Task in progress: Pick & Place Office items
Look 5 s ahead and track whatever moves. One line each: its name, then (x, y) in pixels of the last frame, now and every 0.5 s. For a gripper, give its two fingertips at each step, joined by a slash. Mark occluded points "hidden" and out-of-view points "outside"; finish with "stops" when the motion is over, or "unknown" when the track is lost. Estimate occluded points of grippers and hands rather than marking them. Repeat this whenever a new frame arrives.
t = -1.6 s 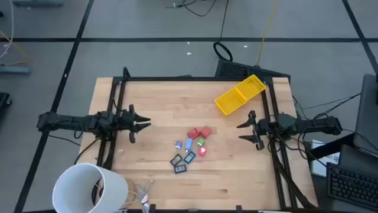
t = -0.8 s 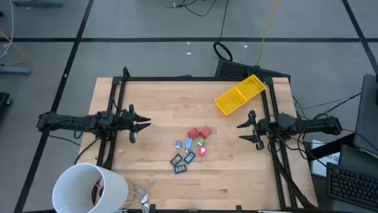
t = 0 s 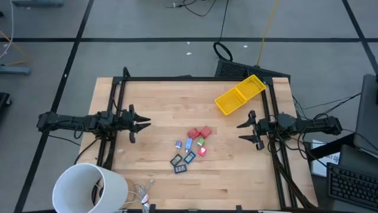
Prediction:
black rectangular stamp: (176, 160) (176, 160) (176, 160) (176, 160) (176, 160) (176, 160) hidden hidden hidden (190, 147) (201, 132)
robot's left gripper: (151, 120)/(151, 124) (151, 120)/(151, 124) (151, 120)/(151, 124) (146, 109)/(147, 112) (155, 107)/(157, 112) (176, 128)/(178, 139) (178, 152)/(181, 161) (175, 155)/(178, 162) (176, 154)/(179, 160) (185, 147)/(187, 152) (199, 128)/(200, 134)

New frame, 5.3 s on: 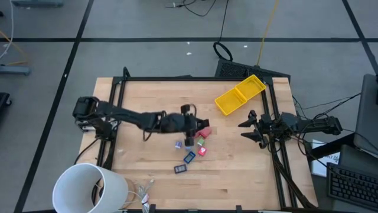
black rectangular stamp: (206, 123) (209, 116) (209, 111) (208, 105) (207, 102) (208, 106) (207, 107) (207, 107) (215, 97) (226, 87) (238, 85)
robot's left gripper: (203, 120)/(204, 127) (207, 113)/(206, 120) (207, 109)/(207, 116) (206, 103)/(206, 110) (206, 100)/(206, 107) (206, 104)/(206, 110) (206, 105)/(207, 111) (206, 104)/(207, 111) (201, 101)/(202, 108) (179, 93)/(180, 100) (168, 87)/(171, 93)
robot's right gripper: (239, 136)/(237, 128) (239, 120)/(240, 112) (229, 111)/(234, 100) (213, 112)/(213, 100) (208, 109)/(208, 96) (207, 109)/(207, 98) (206, 112)/(206, 103) (207, 110)/(206, 104) (213, 103)/(213, 97) (223, 86)/(227, 81) (240, 81)/(245, 78)

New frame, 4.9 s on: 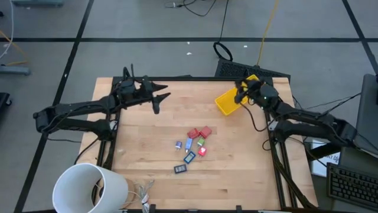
black rectangular stamp: (238, 85) hidden hidden hidden hidden (244, 91) stops
robot's left gripper: (168, 87)/(171, 93) (168, 87)/(171, 94) (168, 87)/(171, 94) (168, 87)/(171, 94) (168, 87)/(171, 94) (168, 87)/(171, 94) (168, 87)/(171, 94) (168, 87)/(171, 94) (173, 99)/(174, 105) (180, 135)/(180, 144) (180, 156)/(181, 169)
robot's right gripper: (236, 82)/(241, 79) (248, 84)/(253, 82) (247, 86)/(252, 84) (247, 86)/(252, 84) (246, 86)/(253, 83) (245, 85)/(253, 82) (233, 88)/(238, 84) (227, 100)/(228, 95) (224, 107)/(224, 100) stops

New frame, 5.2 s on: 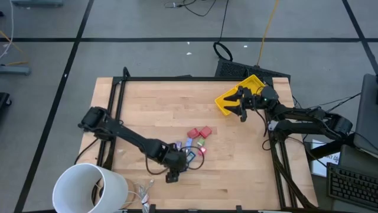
navy rectangular stamp: (180, 169) hidden hidden hidden (194, 146) (206, 128) (208, 124) (208, 124) (208, 125) (208, 125) (211, 120)
robot's left gripper: (178, 160)/(179, 173) (178, 164)/(180, 177) (175, 162)/(177, 171) (179, 158)/(180, 164) (189, 142)/(191, 149) (205, 126)/(206, 132) (207, 121)/(207, 128) (207, 122)/(207, 129) (207, 122)/(207, 129) (207, 122)/(207, 130) (197, 112)/(199, 125)
robot's right gripper: (224, 106)/(224, 98) (224, 105)/(224, 98) (224, 109)/(222, 102) (224, 109)/(222, 102) (223, 113)/(221, 106) (218, 121)/(218, 112) (218, 128)/(217, 115) (209, 131)/(208, 118) (206, 130)/(205, 120) (206, 128)/(205, 121) (210, 120)/(211, 114)

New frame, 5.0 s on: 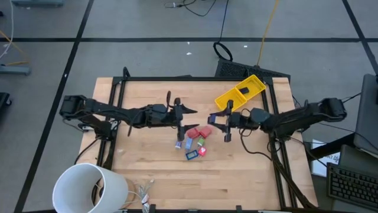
navy rectangular stamp: (211, 120) (230, 101) (246, 91) (247, 92) stops
robot's left gripper: (197, 112)/(199, 125) (187, 107)/(192, 118) (186, 106)/(190, 116) (186, 107)/(190, 117) (186, 107)/(190, 116) (186, 107)/(190, 116) (186, 107)/(190, 116) (186, 120)/(190, 130) (177, 140)/(182, 147) (175, 142)/(180, 146) (177, 138)/(180, 142)
robot's right gripper: (210, 120)/(211, 114) (227, 100)/(230, 95) (244, 89)/(249, 87) (248, 88)/(254, 86) (249, 88)/(256, 86) (247, 88)/(255, 86) (233, 96)/(237, 91) (230, 103)/(232, 97) stops

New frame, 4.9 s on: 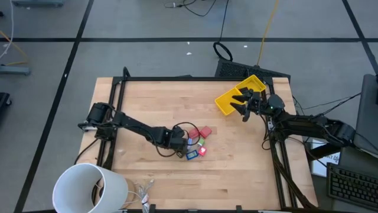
small blue and white stamp: hidden hidden (201, 126) (209, 126) (212, 128) (212, 128) (212, 127) (213, 127) (213, 127) (212, 127) (214, 124)
robot's left gripper: (176, 140)/(180, 143) (184, 131)/(187, 136) (201, 124)/(203, 130) (211, 123)/(212, 130) (213, 124)/(214, 131) (213, 126)/(214, 133) (214, 125)/(214, 132) (214, 124)/(215, 130) (214, 124)/(215, 131) (213, 120)/(214, 130) (205, 115)/(209, 131)
robot's right gripper: (230, 103)/(232, 97) (230, 106)/(230, 99) (226, 119)/(225, 110) (219, 126)/(217, 115) (214, 134)/(210, 123) (211, 134)/(209, 126) (210, 133)/(209, 127) (211, 136)/(208, 124) (210, 132)/(208, 125) (209, 130)/(208, 124) (212, 126)/(211, 121)

